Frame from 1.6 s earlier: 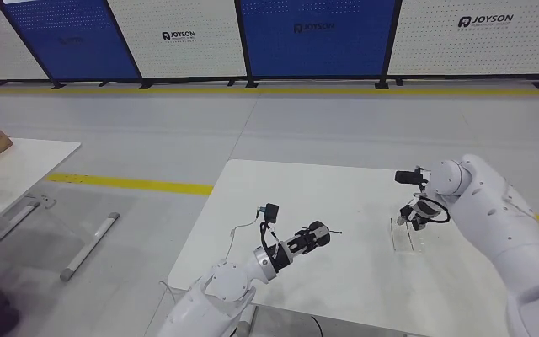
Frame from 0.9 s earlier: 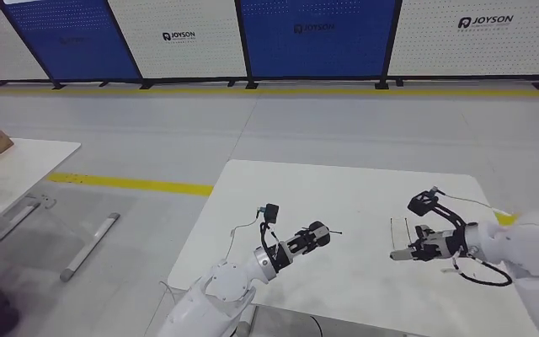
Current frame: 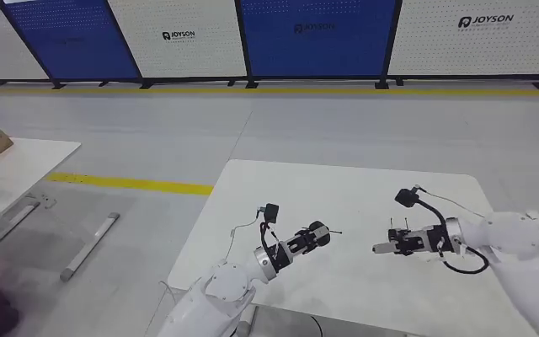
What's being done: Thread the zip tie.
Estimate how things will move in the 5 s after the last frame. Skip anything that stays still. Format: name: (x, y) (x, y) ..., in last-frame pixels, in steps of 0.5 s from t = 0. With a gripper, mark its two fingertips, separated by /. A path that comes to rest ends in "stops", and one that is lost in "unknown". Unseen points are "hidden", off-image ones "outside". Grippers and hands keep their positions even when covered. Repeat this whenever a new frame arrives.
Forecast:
robot's right gripper: (374, 250)/(389, 242) (361, 243)/(376, 239) (372, 249)/(371, 243) (355, 241)/(354, 244) (347, 240)/(349, 244) (387, 237)/(389, 246) (400, 246)/(393, 250) (410, 234)/(428, 256) (404, 237)/(417, 256) (401, 235)/(439, 243) (398, 239)/(439, 244)

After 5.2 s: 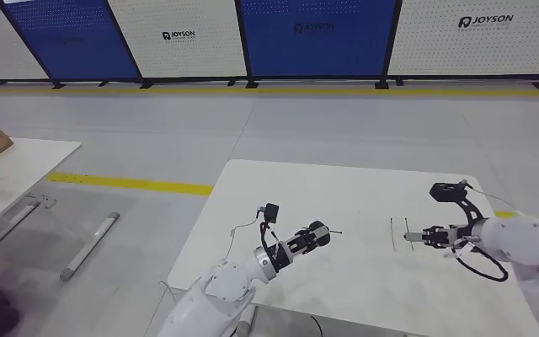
robot's right gripper: (404, 237)/(451, 238) (397, 230)/(444, 228) (393, 232)/(436, 230) (390, 232)/(432, 231) (387, 237)/(426, 232) (386, 240)/(423, 233) (387, 231)/(425, 232) (396, 233)/(422, 236) (395, 231)/(422, 235) (397, 231)/(418, 235) (396, 233)/(417, 238)

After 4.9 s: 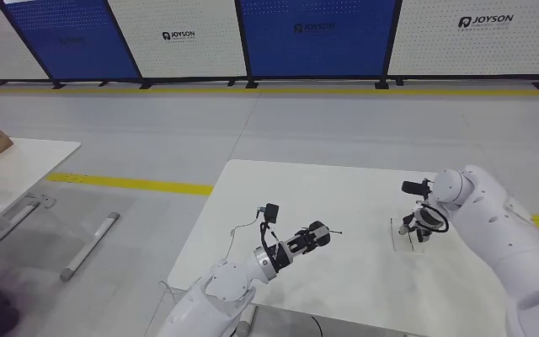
black zip tie: (409, 234) (409, 234) (409, 234) (409, 234) (409, 232) (408, 229) (406, 226) (414, 231) (412, 235) (414, 212) (420, 194)
robot's right gripper: (396, 233)/(417, 237) (397, 235)/(414, 239) (398, 239)/(413, 242) (400, 240)/(412, 242) (407, 240)/(407, 240) (406, 236)/(407, 236) (404, 233)/(405, 233) (410, 229)/(410, 229) (413, 241)/(413, 240) (394, 220)/(394, 220) (415, 195)/(415, 195)

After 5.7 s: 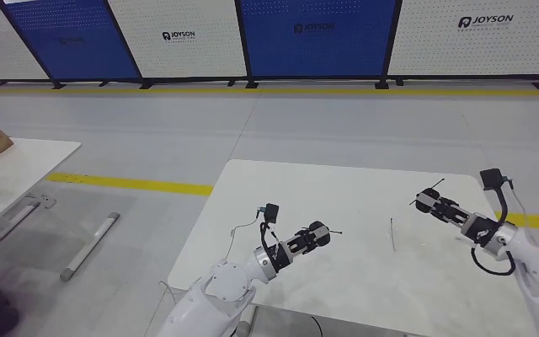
black zip tie: (323, 230) (323, 230) (323, 230) (315, 220) (317, 222) (317, 222) (320, 222) (317, 222) (316, 222) (324, 229) (324, 228)
black zip tie: (427, 191) (427, 191) (427, 191) (424, 191) (422, 191) (417, 192) (401, 196) (398, 197) (397, 198) (395, 201) (387, 211)
robot's left gripper: (329, 227)/(329, 227) (329, 227)/(329, 227) (329, 227)/(329, 227) (324, 219)/(324, 219) (324, 219)/(324, 219) (324, 219)/(324, 219) (324, 219)/(324, 219) (325, 212)/(325, 212) (326, 219)/(326, 219) (333, 228)/(333, 228) (333, 228)/(333, 228)
robot's right gripper: (415, 195)/(415, 195) (415, 195)/(415, 195) (415, 195)/(415, 195) (411, 193)/(411, 194) (410, 194)/(410, 194) (402, 194)/(402, 194) (387, 198)/(387, 199) (387, 198)/(387, 199) (387, 198)/(387, 199) (385, 200)/(385, 200) (375, 214)/(375, 214)

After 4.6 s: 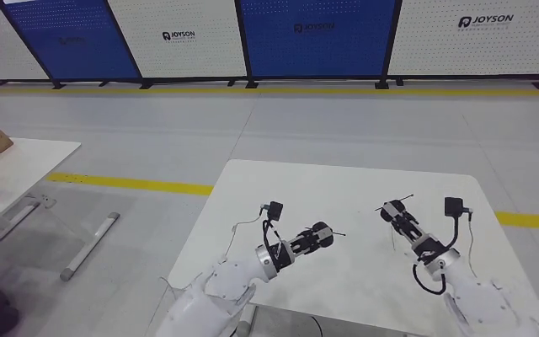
black zip tie: (325, 231) (324, 227) (325, 221) stops
black zip tie: (394, 202) (386, 213) (384, 214) (374, 216) (369, 216) (365, 215) (362, 214) (365, 215) (362, 215) stops
robot's left gripper: (333, 228)/(333, 228) (331, 224)/(331, 224) (331, 216)/(332, 216) stops
robot's right gripper: (383, 203)/(383, 203) (375, 214)/(375, 214) (375, 214)/(375, 214) (360, 217)/(360, 217) (359, 215)/(359, 215) (356, 216)/(356, 216) (353, 213)/(353, 213) stops

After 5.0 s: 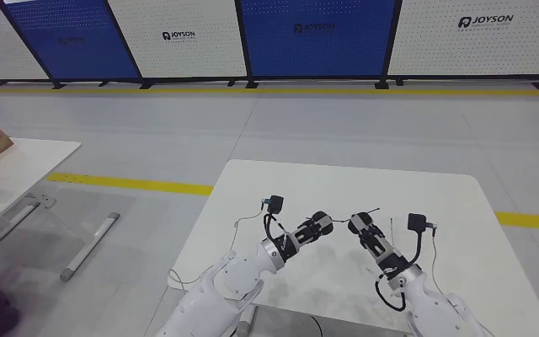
black zip tie: (360, 216) (362, 215) (360, 215) (358, 215) (359, 216) (359, 216) (353, 217) (347, 218) (354, 217) (358, 216) (361, 216)
robot's right gripper: (351, 215)/(351, 215) (352, 214)/(353, 214) (351, 215)/(351, 215) (350, 215)/(350, 215) (349, 215)/(349, 215) (351, 215)/(351, 215) (345, 217)/(345, 217) (339, 218)/(339, 218) (345, 216)/(345, 216) (350, 215)/(350, 215) (353, 215)/(353, 215)

